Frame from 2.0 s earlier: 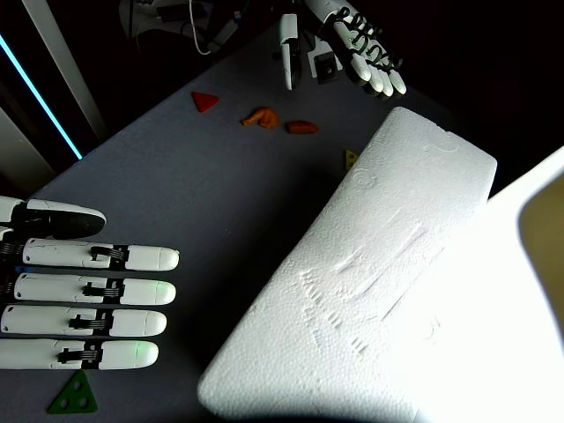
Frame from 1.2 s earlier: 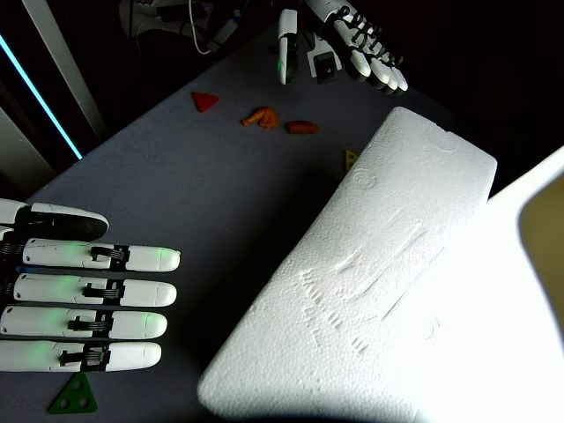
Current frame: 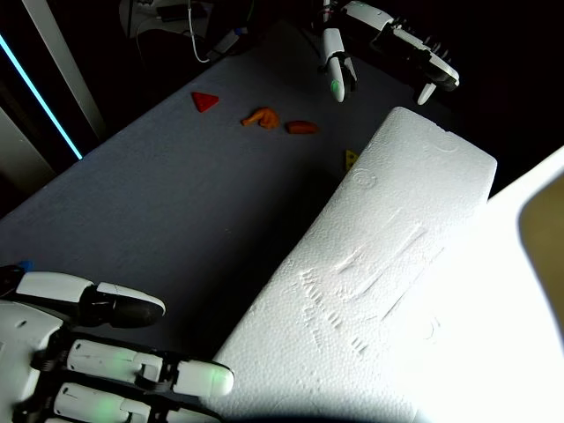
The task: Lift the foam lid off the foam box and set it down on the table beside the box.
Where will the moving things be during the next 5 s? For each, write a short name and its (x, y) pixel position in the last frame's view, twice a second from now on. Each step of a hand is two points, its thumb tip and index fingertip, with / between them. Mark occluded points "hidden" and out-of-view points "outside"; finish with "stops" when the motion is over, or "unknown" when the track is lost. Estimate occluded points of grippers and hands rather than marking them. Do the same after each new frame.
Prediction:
left robot hand: (164, 308)/(233, 381) (176, 342)/(231, 411) (183, 364)/(229, 421) (195, 350)/(231, 421) (196, 346)/(231, 421) (198, 352)/(235, 421) (202, 351)/(241, 421) (207, 349)/(247, 421) (211, 352)/(247, 421) (211, 359)/(242, 421) (208, 353)/(239, 421)
right robot hand: (340, 101)/(455, 85) (350, 111)/(461, 94) (356, 124)/(460, 110) (356, 131)/(456, 122) (353, 137)/(454, 128) (354, 143)/(453, 132) (351, 150)/(448, 134) (352, 152)/(445, 134) (358, 149)/(445, 132) (363, 142)/(445, 126) (359, 135)/(443, 115)

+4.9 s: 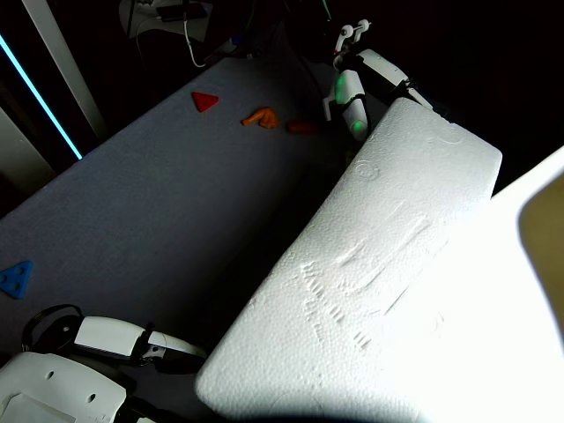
white foam lid: (375, 281) (365, 261) (355, 240) (319, 223) (279, 202) (246, 189) (218, 186) (209, 193) (210, 206) (209, 222) (209, 226)
left robot hand: (211, 359)/(240, 421) (193, 331)/(238, 416) (175, 303)/(236, 409) (136, 276)/(195, 380) (94, 252)/(152, 343) (60, 240)/(115, 318) (36, 229)/(88, 303) (39, 234)/(92, 299) (53, 252)/(106, 308) (57, 250)/(108, 315) (61, 244)/(119, 298)
right robot hand: (360, 139)/(444, 122) (355, 116)/(440, 88) (350, 94)/(435, 54) (331, 77)/(414, 40) (309, 59)/(387, 25) (288, 44)/(364, 19) (265, 48)/(346, 33) (253, 67)/(334, 64) (250, 85)/(331, 95) (249, 88)/(327, 110) (260, 74)/(344, 91)

